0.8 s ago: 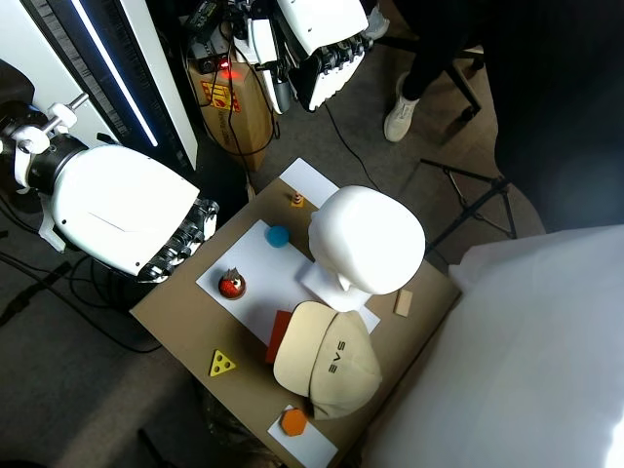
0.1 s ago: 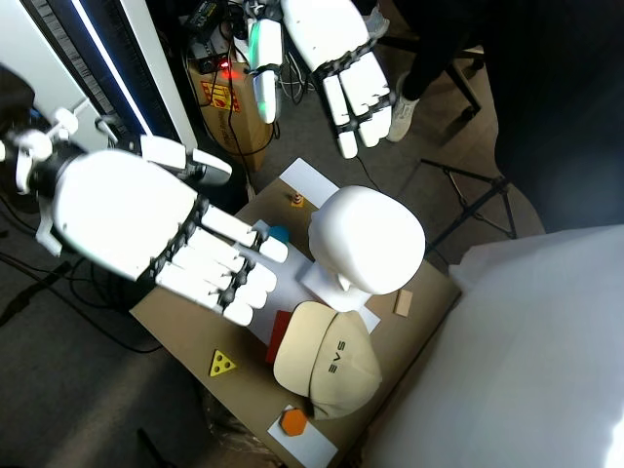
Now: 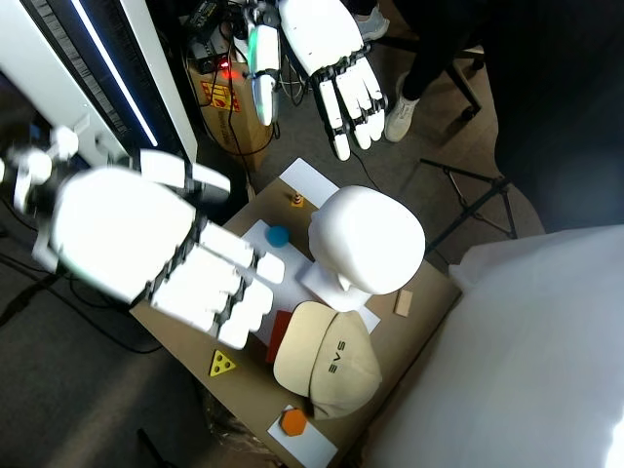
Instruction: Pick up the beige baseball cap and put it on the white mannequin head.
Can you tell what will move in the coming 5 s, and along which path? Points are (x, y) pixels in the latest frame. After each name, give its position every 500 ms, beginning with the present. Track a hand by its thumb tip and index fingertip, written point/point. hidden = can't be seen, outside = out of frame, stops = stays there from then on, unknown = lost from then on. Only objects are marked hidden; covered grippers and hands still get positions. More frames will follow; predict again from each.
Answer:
left robot hand: (228, 187)/(282, 274) (207, 278)/(275, 320) (255, 313)/(310, 338) (289, 334)/(334, 349) (299, 336)/(341, 347) (310, 337)/(349, 346) (313, 342)/(351, 352) (315, 347)/(350, 357) (317, 349)/(344, 356) (318, 350)/(334, 353) (324, 355)/(338, 357)
right robot hand: (266, 124)/(344, 159) (284, 128)/(359, 152) (284, 126)/(358, 150) (284, 127)/(357, 150) (285, 131)/(356, 154) (286, 136)/(355, 158) (289, 143)/(357, 162) stops

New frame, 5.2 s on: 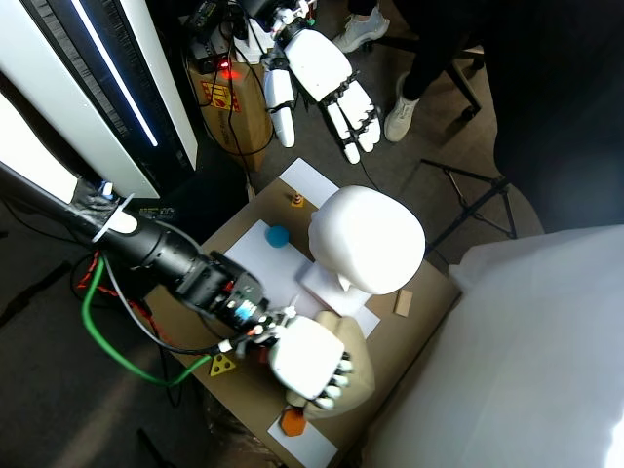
beige baseball cap: (331, 367) (366, 414) (417, 336) (449, 267) (405, 241) (382, 233) (358, 231) (347, 229) (348, 228) (347, 225) (354, 230)
left robot hand: (329, 359)/(343, 361) (390, 397)/(410, 398) (429, 300)/(449, 302) (442, 216)/(462, 219) (364, 193)/(379, 191) (333, 192)/(348, 188) (312, 188)/(328, 181) (299, 200)/(316, 201) (299, 200)/(316, 201) (293, 201)/(310, 205) (279, 198)/(306, 202)
right robot hand: (289, 146)/(354, 162) (284, 139)/(351, 158) (288, 138)/(354, 153) (289, 133)/(354, 146) (280, 118)/(344, 132) (262, 116)/(328, 137) (262, 120)/(324, 146) (273, 134)/(332, 149) (273, 135)/(332, 151) (278, 133)/(341, 150) (277, 129)/(341, 147)

